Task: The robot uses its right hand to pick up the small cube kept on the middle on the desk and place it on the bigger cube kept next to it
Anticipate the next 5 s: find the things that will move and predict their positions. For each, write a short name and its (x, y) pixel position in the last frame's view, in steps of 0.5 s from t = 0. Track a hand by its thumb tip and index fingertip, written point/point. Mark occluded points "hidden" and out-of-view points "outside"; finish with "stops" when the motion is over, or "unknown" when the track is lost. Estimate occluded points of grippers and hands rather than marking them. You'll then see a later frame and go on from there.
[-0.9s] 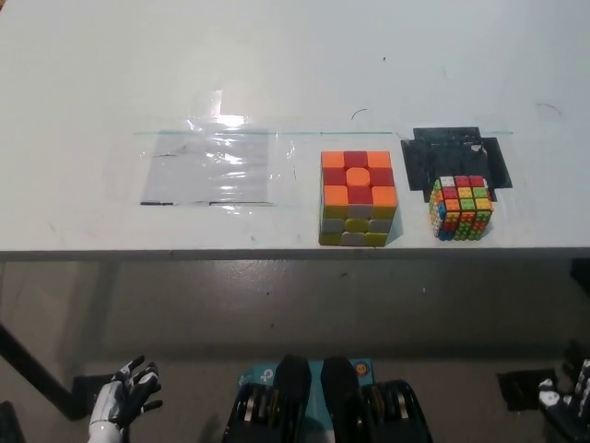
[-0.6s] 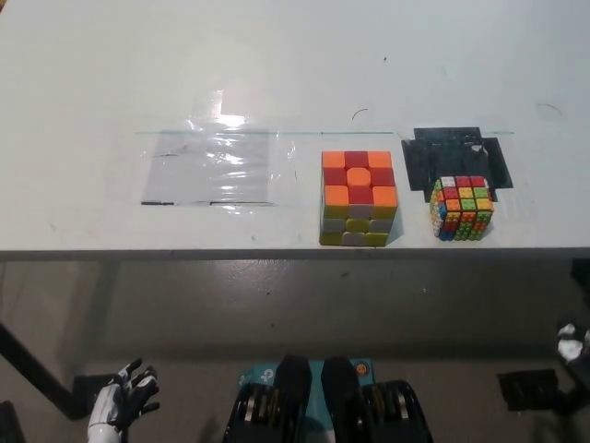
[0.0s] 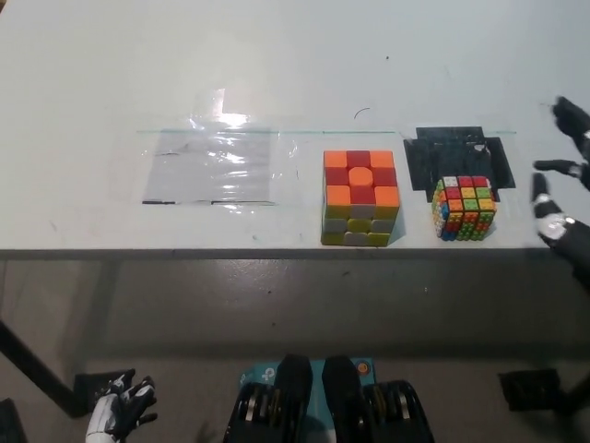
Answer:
small multicolored puzzle cube: (463, 209) (463, 209) (463, 209) (459, 208) (443, 211) (447, 206) (460, 199) (470, 202) (474, 205) (469, 202) (464, 199)
left robot hand: (133, 371)/(149, 379) (131, 374)/(149, 382) (131, 375)/(148, 383) (138, 362)/(146, 383) (118, 350)/(145, 374) (113, 347)/(148, 375) stops
right robot hand: (538, 174)/(535, 165) (441, 224)/(459, 135) (450, 203)/(457, 128) (439, 199)/(460, 159) (422, 201)/(432, 162) (427, 190)/(429, 148) (435, 182)/(444, 154) (437, 191)/(451, 174) (437, 196)/(454, 178) (433, 193)/(450, 172) (428, 191)/(438, 168)

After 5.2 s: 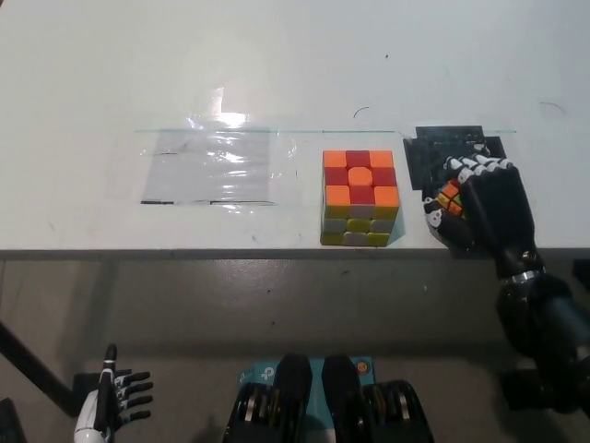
small multicolored puzzle cube: (463, 198) (458, 165) (438, 118) (412, 114) (383, 155) (381, 166) (373, 167) (371, 169) (374, 169) stops
left robot hand: (112, 345)/(149, 374) (112, 349)/(147, 377) (112, 354)/(148, 384) (110, 360)/(145, 388) (109, 362)/(144, 391) (108, 368)/(144, 397) (105, 382)/(144, 405) (112, 373)/(147, 402) (113, 377)/(149, 404) (115, 383)/(152, 407) (116, 381)/(151, 414)
right robot hand: (427, 191)/(433, 167) (420, 166)/(412, 141) (395, 102)/(394, 81) (367, 98)/(366, 81) (339, 139)/(335, 115) (339, 149)/(333, 114) (328, 151)/(337, 84) (311, 162)/(323, 86) (308, 189)/(325, 111) (300, 234)/(325, 147) (326, 279)/(379, 175)

